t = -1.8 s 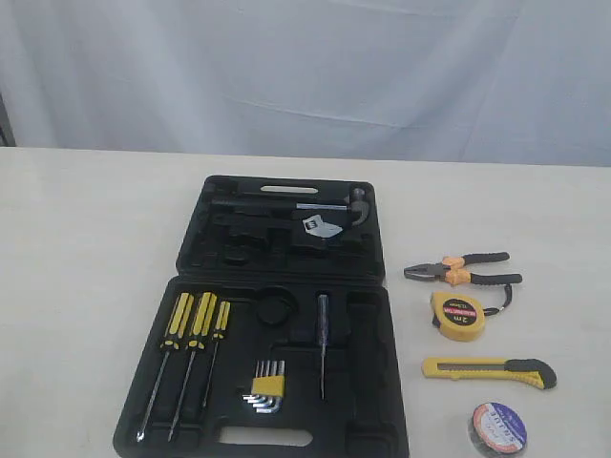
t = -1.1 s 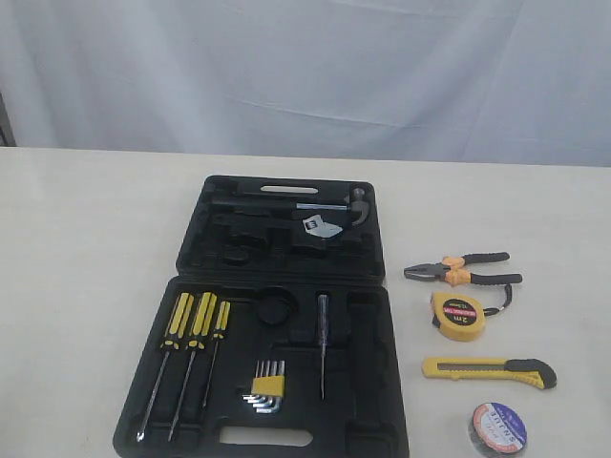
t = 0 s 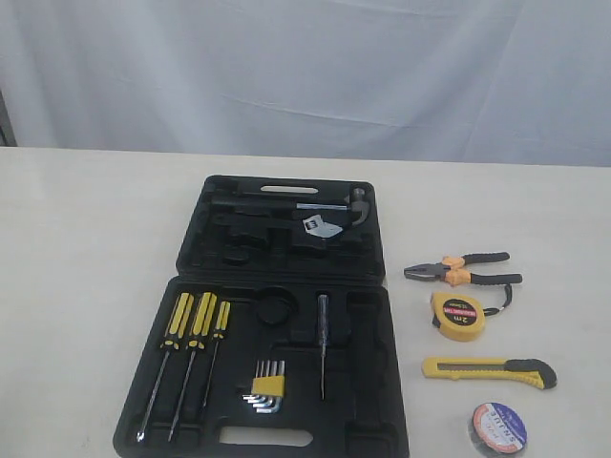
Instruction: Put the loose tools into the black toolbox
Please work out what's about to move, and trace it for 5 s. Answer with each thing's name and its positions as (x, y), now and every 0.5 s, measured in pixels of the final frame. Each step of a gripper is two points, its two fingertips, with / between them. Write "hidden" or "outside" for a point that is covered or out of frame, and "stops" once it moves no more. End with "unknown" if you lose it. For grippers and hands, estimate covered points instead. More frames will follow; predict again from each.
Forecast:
roll of electrical tape: (498, 429) (498, 429) (498, 429) (498, 429) (498, 429) (498, 429) (498, 429) (498, 429) (498, 430) (497, 433) (447, 297)
robot's right gripper: outside (587, 370)/(587, 370) (564, 437)/(564, 437) (538, 418)/(538, 418) (506, 422)/(566, 409) (478, 389)/(546, 378) (474, 415)/(539, 403) (468, 418)/(533, 410) (468, 427)/(532, 418) (468, 434)/(524, 429) (444, 314)/(504, 307)

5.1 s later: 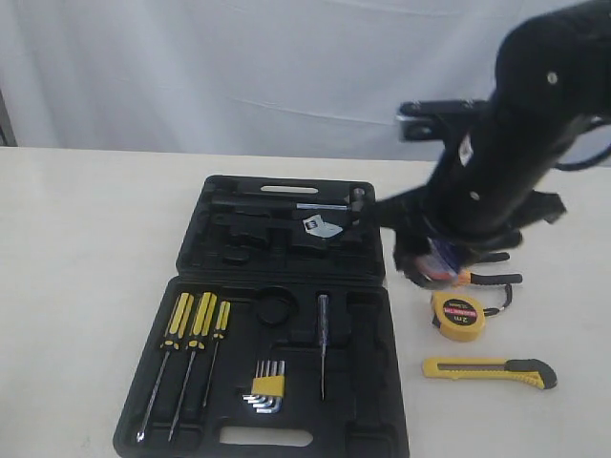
roll of electrical tape: (434, 262) (286, 257) (274, 293) (272, 300) (271, 305) stops
robot's right gripper: (407, 271)/(465, 266) (259, 253)/(310, 245) (245, 290)/(292, 280) (245, 305)/(291, 293) (239, 307)/(303, 290) (269, 281)/(277, 279) (276, 310)/(276, 310) (267, 285)/(267, 285) (268, 301)/(268, 301) (290, 255)/(290, 255) (384, 196)/(384, 196)

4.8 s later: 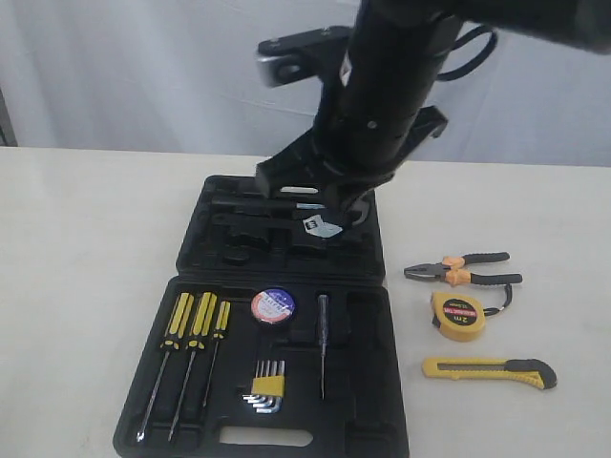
robot's right gripper: (334, 207)/(334, 207) (508, 257)/(509, 257) (507, 301)/(507, 301) (490, 320)/(490, 320) (506, 341)/(506, 341) (480, 337)/(480, 337) (475, 321)/(475, 321) (571, 362)/(571, 362) (521, 350)/(521, 350) (484, 324)/(517, 356) (490, 308)/(533, 357)

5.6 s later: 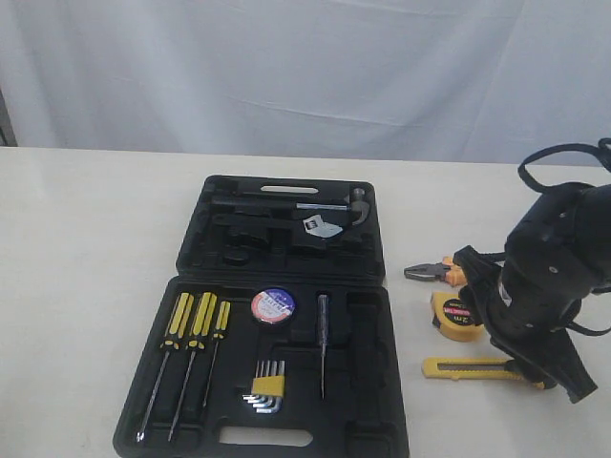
yellow utility knife: (490, 371) (490, 371) (490, 371) (490, 371) (488, 370) (500, 349) (435, 300) (381, 315) (366, 344) (364, 354) (364, 358)
robot's right gripper: (487, 319)/(529, 368) (474, 324)/(514, 372) (472, 334)/(511, 383) (472, 346)/(513, 394) (477, 366)/(502, 384) (488, 351)/(519, 359) (419, 262)/(449, 263) (366, 324)/(393, 321) (348, 335)/(374, 334) (349, 340)/(376, 339) (323, 342)/(402, 339)

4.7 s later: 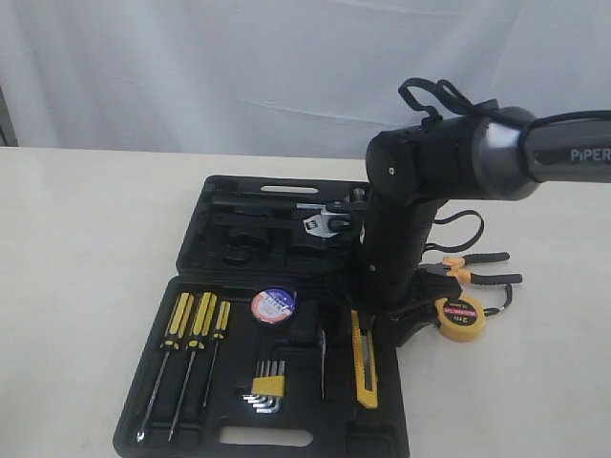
yellow tape measure: (458, 316) (458, 316) (458, 316) (458, 316) (458, 316) (458, 316) (458, 316) (458, 316) (458, 316) (458, 316) (444, 275)
robot's right gripper: (331, 341)/(395, 339) (328, 340)/(397, 337) (367, 343)/(367, 342) (358, 358)/(358, 358) (362, 302)/(362, 302) (476, 251)/(476, 251) (445, 281)/(504, 283) (431, 296)/(491, 301) (427, 310)/(486, 315) (431, 313)/(483, 321) (429, 272)/(482, 280)

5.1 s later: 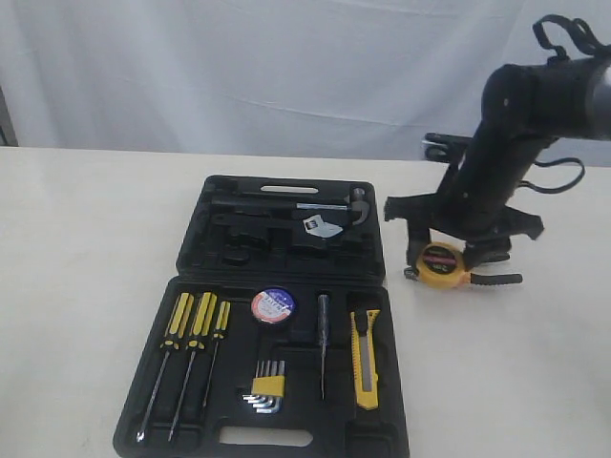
yellow tape measure: (440, 265) (410, 261) (379, 256) (355, 252) (351, 245) (348, 251) (349, 252) (349, 252) (351, 255) stops
robot's right gripper: (414, 260)/(466, 267) (335, 219)/(382, 225) (333, 242)/(379, 247) (331, 246)/(377, 252) (327, 241)/(372, 244) (315, 245)/(372, 250) (317, 227)/(371, 233) (340, 217)/(340, 217) (339, 246)/(339, 246) (350, 224)/(350, 224) (353, 246)/(353, 246)

